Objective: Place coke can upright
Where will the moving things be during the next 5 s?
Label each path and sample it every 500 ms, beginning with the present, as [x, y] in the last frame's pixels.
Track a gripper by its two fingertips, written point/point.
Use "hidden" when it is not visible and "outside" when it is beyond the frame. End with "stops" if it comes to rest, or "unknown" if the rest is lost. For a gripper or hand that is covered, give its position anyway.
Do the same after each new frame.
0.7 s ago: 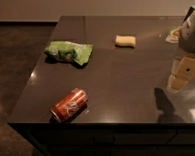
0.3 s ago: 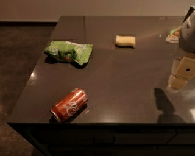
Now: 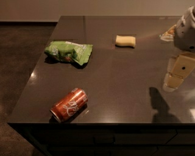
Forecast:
robot gripper: [167, 89]/[162, 38] [154, 94]/[142, 42] [138, 101]/[119, 48] [121, 108]/[95, 57] [108, 114]/[78, 65] [101, 119]/[67, 74] [97, 123]/[61, 83] [95, 125]/[58, 86] [92, 126]/[55, 90] [88, 126]/[56, 94] [78, 123]/[63, 99]

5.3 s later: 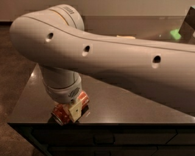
red coke can: [70, 108] [73, 98] [81, 83] [88, 74] [95, 69] [100, 67] [103, 65] [105, 65] [106, 67] [104, 68] [102, 68]
robot gripper: [74, 122]/[65, 102] [75, 111]/[67, 92] [82, 95]/[73, 77] [88, 84]/[81, 67] [94, 78]/[89, 62] [97, 74]/[94, 58] [99, 71]/[98, 56] [100, 70]/[101, 56] [100, 71]/[102, 57] [99, 72]/[101, 58] [97, 73]/[99, 58]

